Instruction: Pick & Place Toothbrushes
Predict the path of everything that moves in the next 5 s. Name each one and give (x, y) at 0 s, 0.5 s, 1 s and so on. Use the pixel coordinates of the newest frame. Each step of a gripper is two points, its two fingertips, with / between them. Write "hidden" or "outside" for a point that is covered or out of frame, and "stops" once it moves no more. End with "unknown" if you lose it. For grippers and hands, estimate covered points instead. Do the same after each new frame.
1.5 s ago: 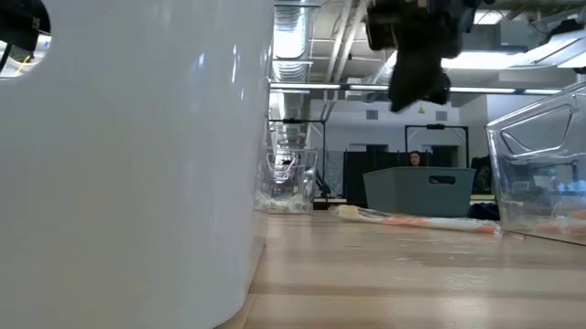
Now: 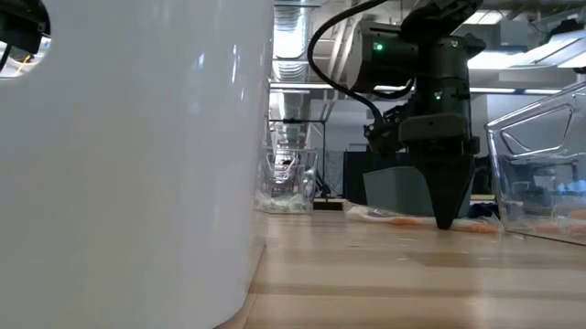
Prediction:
orange toothbrush in clear wrapper: (423, 220) (391, 176) (360, 132) (322, 68) hidden hidden hidden hidden hidden hidden hidden
robot's left gripper: (197, 43)/(178, 31) (197, 43)/(178, 31) (192, 40)/(170, 26) (149, 18)/outside outside outside outside outside outside outside outside
robot's right gripper: (444, 233)/(446, 232) (447, 233)/(448, 233) (408, 206)/(409, 206) (329, 83)/(329, 84) outside outside outside outside outside outside outside

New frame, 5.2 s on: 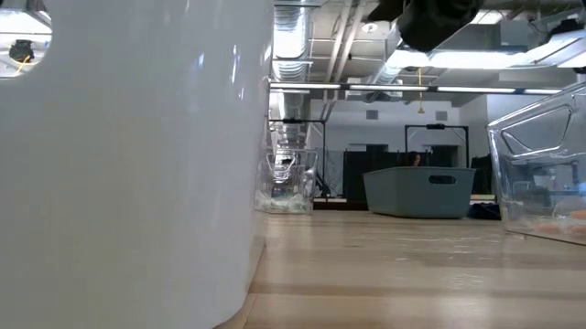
robot's right gripper: outside outside outside outside outside outside outside outside outside (248, 17)/(252, 32) (329, 8)/(326, 22)

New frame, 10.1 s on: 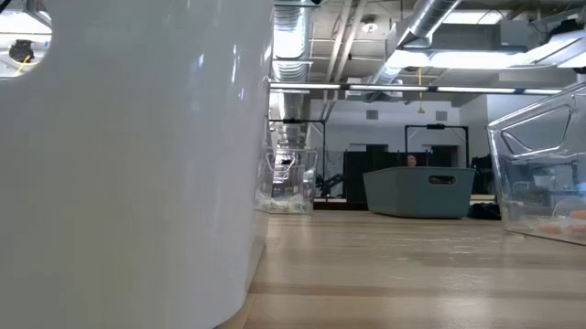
orange toothbrush in clear wrapper: hidden hidden (302, 16) (364, 19) (483, 32) (550, 98) (564, 139) (569, 170) (574, 202) (574, 208) (574, 208)
robot's right gripper: outside outside outside outside outside/(532, 2) outside outside outside outside outside outside

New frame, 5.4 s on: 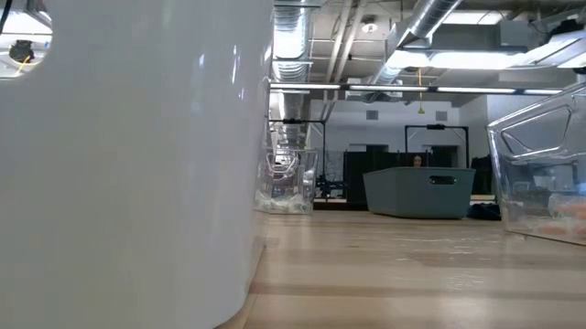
robot's left gripper: outside outside outside outside outside outside outside outside outside outside (196, 7)/(196, 7)
robot's right gripper: outside (451, 7)/(449, 11) (375, 4)/(375, 4) (386, 63)/(386, 63) (420, 66)/(420, 66) (437, 59)/(437, 59) (452, 62)/(452, 62) (452, 69)/(452, 69) (452, 89)/(452, 89) stops

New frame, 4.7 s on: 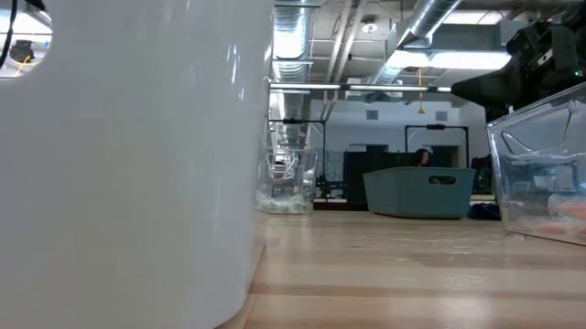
robot's left gripper: outside (183, 24)/(183, 24) (172, 53)/(172, 53) (165, 59)/(165, 59) (162, 69)/(162, 69) (162, 81)/(162, 81) (163, 95)/(163, 95) (161, 117)/(161, 117) (160, 128)/(160, 128) (159, 140)/(159, 140) (160, 138)/(160, 137)

